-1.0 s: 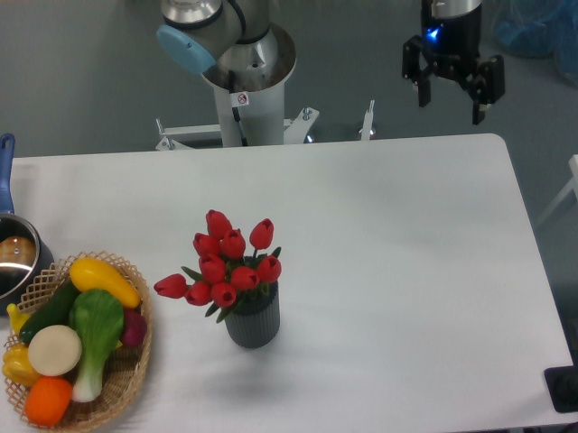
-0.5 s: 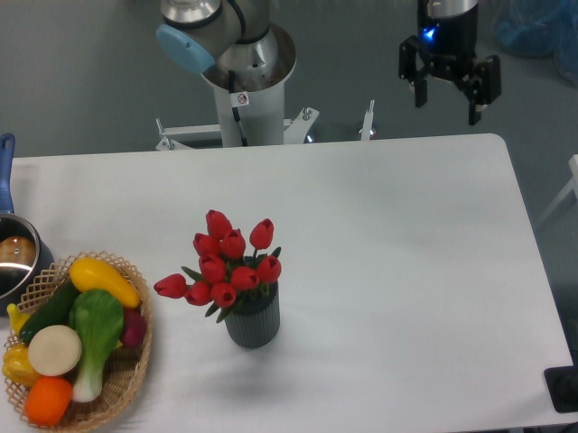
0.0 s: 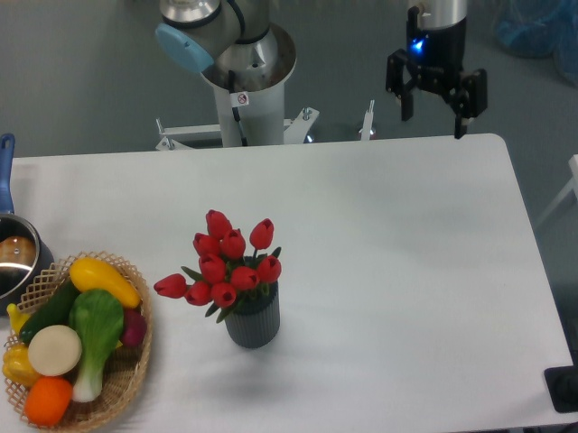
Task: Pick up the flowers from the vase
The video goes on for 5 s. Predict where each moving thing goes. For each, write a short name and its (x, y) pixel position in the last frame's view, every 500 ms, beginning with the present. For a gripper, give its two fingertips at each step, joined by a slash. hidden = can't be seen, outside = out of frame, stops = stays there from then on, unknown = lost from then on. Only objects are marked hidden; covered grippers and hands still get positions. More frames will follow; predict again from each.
gripper: (457, 135)/(408, 118) (452, 155)/(402, 141) (421, 180)/(373, 163) (394, 219)/(342, 197) (357, 252)/(307, 220) (319, 269)/(274, 232) (307, 279)/(265, 241) (282, 291)/(243, 250) (263, 295)/(228, 253) (251, 298)/(218, 255) (244, 298)/(216, 261)

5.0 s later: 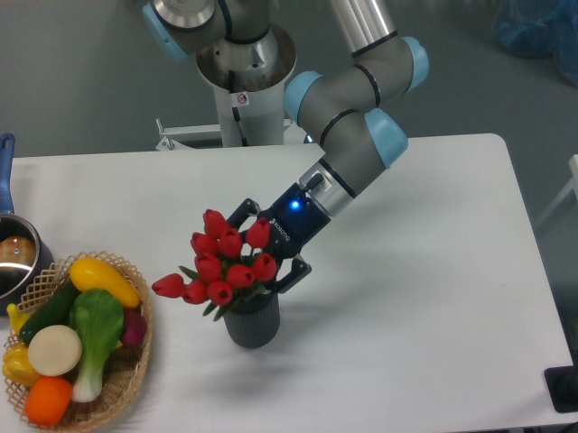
red tulip bouquet: (225, 269) (224, 270) (224, 270) (225, 262) (224, 249) (220, 234) (218, 219) (220, 205) (253, 188) (319, 169) (385, 150)
gripper: (244, 298)/(216, 261) (238, 298)/(220, 273) (234, 295)/(220, 276) (236, 291)/(221, 272) (233, 279)/(216, 259) (224, 267)/(207, 246) (222, 259)/(203, 237) (222, 247)/(202, 223) (236, 232)/(214, 209) (252, 203)/(226, 179) (371, 173)/(340, 155)

